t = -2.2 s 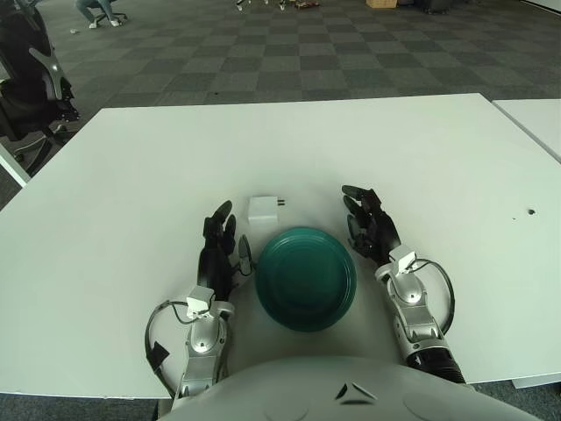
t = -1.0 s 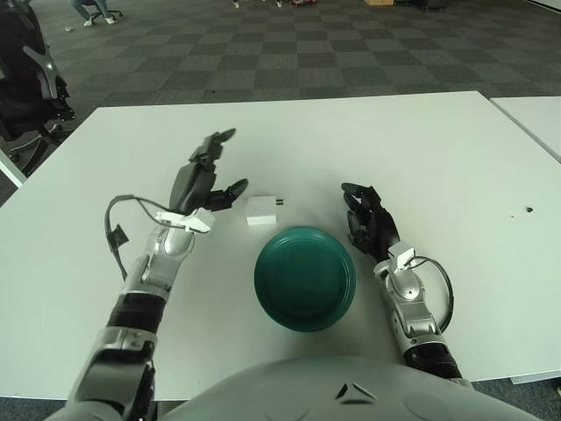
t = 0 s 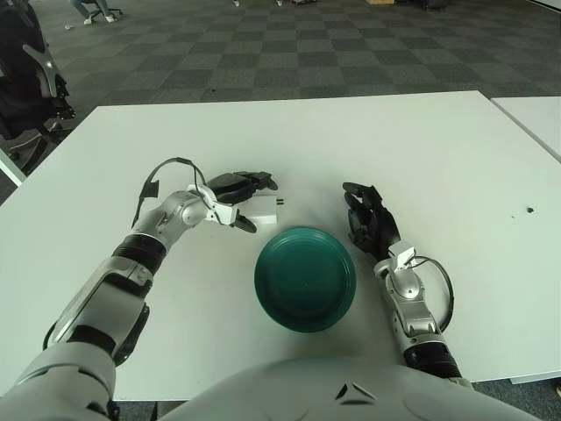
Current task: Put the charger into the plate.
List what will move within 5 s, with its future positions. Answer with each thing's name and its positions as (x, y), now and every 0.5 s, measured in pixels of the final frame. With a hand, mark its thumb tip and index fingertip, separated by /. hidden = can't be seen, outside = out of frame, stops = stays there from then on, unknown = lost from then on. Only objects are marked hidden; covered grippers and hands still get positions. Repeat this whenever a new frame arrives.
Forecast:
white charger: (264, 210) (264, 210) (266, 209) (269, 200) (268, 194) (266, 196) (261, 184) (284, 205) (291, 232) (294, 254) (296, 270)
left robot hand: (255, 231)/(277, 188) (253, 234)/(278, 195) (259, 230)/(280, 193) (264, 215)/(278, 187) (264, 210)/(277, 182) (259, 210)/(278, 183) (254, 202)/(276, 172) (270, 222)/(302, 192) (273, 246)/(311, 222) (276, 265)/(317, 246) (279, 280)/(321, 264)

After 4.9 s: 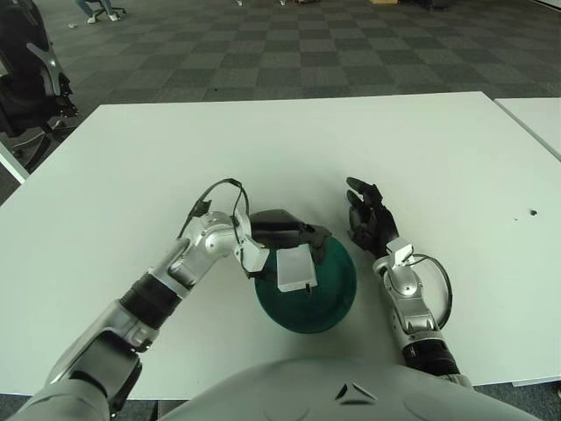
white charger: (295, 268) (300, 276) (305, 280) (309, 286) stops
left robot hand: (278, 278)/(320, 261) (281, 285)/(324, 272) (285, 289)/(329, 270) (289, 296)/(333, 266) (287, 293)/(334, 261) (286, 264)/(333, 209) (277, 211)/(289, 146) (254, 198)/(240, 146) (243, 212)/(227, 168) (242, 223)/(228, 182) (242, 233)/(228, 196)
right robot hand: (352, 208)/(347, 179) (348, 209)/(346, 179) (345, 211)/(342, 182) (343, 212)/(340, 183) (337, 216)/(336, 184) (344, 211)/(341, 181) (351, 208)/(344, 179) (351, 209)/(342, 181) (352, 211)/(344, 182) (354, 213)/(348, 184) (357, 215)/(352, 185)

